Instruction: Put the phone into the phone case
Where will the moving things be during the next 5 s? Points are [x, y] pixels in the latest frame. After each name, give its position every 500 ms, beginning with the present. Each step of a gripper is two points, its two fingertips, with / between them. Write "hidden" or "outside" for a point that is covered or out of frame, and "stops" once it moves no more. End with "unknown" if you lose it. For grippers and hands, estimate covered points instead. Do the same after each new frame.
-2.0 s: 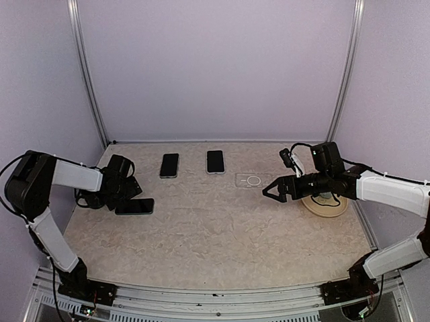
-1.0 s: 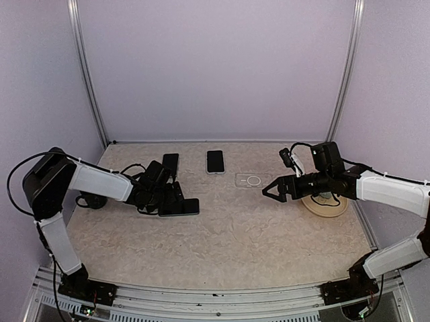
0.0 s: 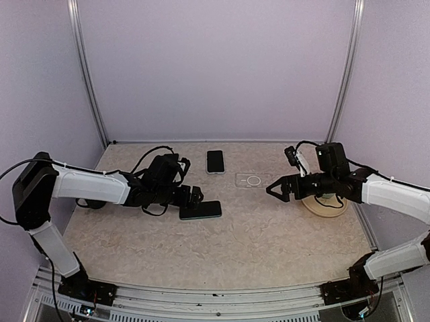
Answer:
black phone: [200, 210] [200, 210] [200, 210] [200, 210] [200, 210] [201, 211] [204, 210] [212, 209] [226, 212] [229, 213] [230, 213]
robot's left gripper: [179, 193]/[202, 198] [196, 195]/[208, 216] [202, 199]/[206, 221] [205, 201]/[208, 222] [207, 203]/[210, 219] [208, 203]/[211, 218] [210, 201]/[215, 216] [218, 198]/[223, 215] [232, 202]/[237, 220] [235, 201]/[241, 221] [237, 202]/[242, 221]
robot's right gripper: [267, 190]/[284, 186] [267, 189]/[282, 184] [269, 188]/[284, 183] [269, 189]/[285, 185] [269, 190]/[284, 186] [267, 192]/[282, 188] [260, 197]/[274, 195] [251, 204]/[264, 204] [242, 204]/[250, 207] [236, 205]/[242, 209] [236, 210]/[238, 211]

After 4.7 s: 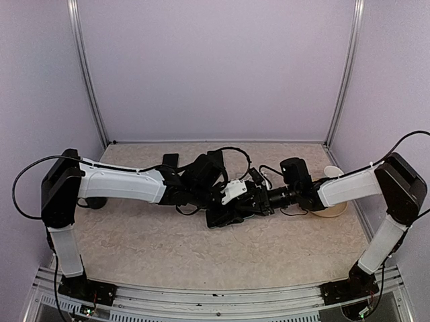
black phone: [230, 213] [231, 213] [229, 213] [236, 206] [243, 196] [250, 189] [252, 182] [250, 180] [248, 181] stops
robot's left gripper: [236, 201]/[242, 221] [237, 201]/[242, 221] [234, 198]/[241, 222] [219, 176]/[236, 202] [206, 147]/[231, 168] [208, 158]/[229, 171] [221, 168]/[230, 171] [233, 178]/[239, 180] [238, 184]/[242, 184] [241, 185]/[243, 185] [242, 186]/[242, 186]
robot's right gripper: [235, 207]/[240, 210] [236, 210]/[237, 211] [236, 210]/[236, 211] [241, 203]/[242, 203] [250, 194]/[251, 194] [260, 184]/[260, 184] [261, 181]/[262, 180] [260, 179]/[260, 178] stops

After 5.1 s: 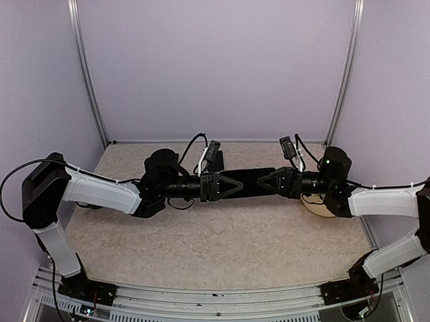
black phone: [247, 183] [237, 183] [212, 181] [203, 183] [198, 185] [196, 184] [195, 182] [192, 180] [194, 184] [197, 188] [200, 192]
clear phone case: hidden [253, 180] [253, 180] [253, 180] [253, 180] [253, 180] [253, 182] [250, 192] [244, 199] [239, 205] [234, 212]
robot's left gripper: [242, 186]/[242, 186] [235, 187]/[236, 187] [206, 183]/[206, 183] [195, 189]/[196, 190] [192, 189]/[193, 189] [192, 189]/[193, 189] [190, 186]/[191, 186] [188, 184]/[189, 185] [186, 182]/[187, 182] [187, 184]/[188, 184] [188, 191]/[189, 191]
robot's right gripper: [258, 181]/[257, 180] [259, 179]/[257, 170] [256, 161]/[269, 158] [259, 166]/[274, 168] [265, 173]/[276, 174] [269, 176]/[274, 176] [270, 179]/[271, 179] [269, 185]/[270, 185] [254, 201]/[254, 201] [248, 209]/[249, 209] [246, 209]/[249, 209]

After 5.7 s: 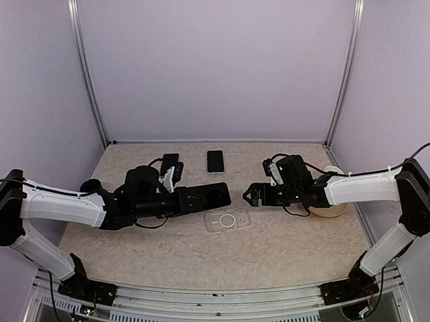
black phone: [204, 198] [208, 202] [212, 205] [217, 209] [221, 213] [223, 215] [225, 216] [225, 217] [225, 219] [222, 222] [218, 217]
clear phone case: [227, 221] [227, 221] [227, 221] [227, 221] [227, 221] [227, 223] [227, 226] [226, 227] [225, 226] [222, 228] [220, 226]
robot's left gripper: [204, 200]/[205, 199] [211, 210]/[212, 209] [217, 212]/[219, 211] [220, 213]/[221, 212] [220, 215]/[221, 214] [220, 216]/[221, 215] [222, 218]/[223, 216] [220, 219]/[221, 218] [221, 221]/[222, 219] [218, 224]/[219, 223] [211, 222]/[211, 221]
robot's right gripper: [244, 196]/[267, 197] [247, 195]/[266, 194] [241, 206]/[256, 204] [240, 209]/[254, 207] [240, 213]/[254, 212] [240, 217]/[253, 216] [235, 219]/[248, 217] [233, 220]/[246, 218] [230, 220]/[245, 219] [227, 221]/[242, 221] [229, 210]/[243, 209]

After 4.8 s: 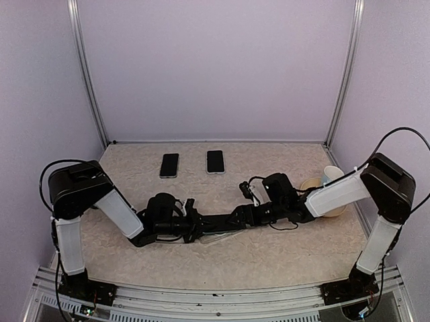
black phone: [221, 223] [216, 211] [218, 212] [220, 218] [222, 220] [224, 221] [225, 218] [224, 219] [222, 221] [220, 223] [222, 220]
robot's left gripper: [215, 225]/[216, 224] [212, 212]/[213, 211] [214, 214]/[215, 213] [217, 218]/[218, 217] [219, 222]/[220, 221] [220, 222]/[221, 221] [220, 222]/[221, 221] [221, 221]/[222, 220] [218, 223]/[218, 222] stops
robot's right gripper: [225, 222]/[241, 221] [237, 204]/[250, 204] [236, 200]/[247, 201] [239, 206]/[251, 207] [240, 216]/[251, 217] [237, 221]/[249, 222] [233, 225]/[245, 225] [233, 221]/[246, 222] [234, 222]/[245, 223] [237, 218]/[248, 220] [235, 218]/[246, 222]

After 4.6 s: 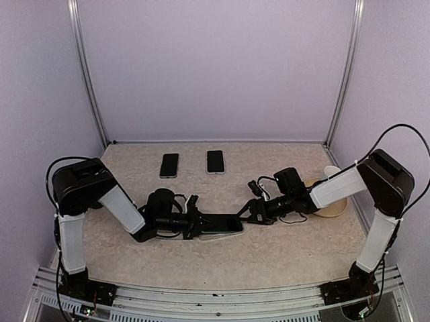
black phone: [220, 223] [223, 219] [227, 223] [228, 222] [228, 220] [228, 219] [229, 217] [231, 217] [233, 217] [235, 217] [237, 217]
clear phone case: [220, 229] [224, 227] [228, 231] [228, 229] [228, 225] [228, 223] [229, 220] [232, 219] [234, 219] [236, 218] [237, 218]
robot's left gripper: [216, 225]/[217, 224] [218, 222]/[219, 221] [222, 226]/[223, 225] [223, 225]/[223, 223] [223, 223]/[223, 222] [221, 222]/[223, 217] [209, 210]/[214, 203] [199, 205]/[207, 198] [207, 209]/[212, 205] [213, 213]/[215, 211] [214, 214]/[215, 213]
robot's right gripper: [236, 218]/[248, 220] [235, 218]/[245, 222] [233, 221]/[238, 226] [232, 224]/[233, 227] [232, 222]/[232, 225] [231, 223]/[231, 224] [233, 219]/[233, 220] [236, 218]/[236, 218] [240, 218]/[240, 218] stops

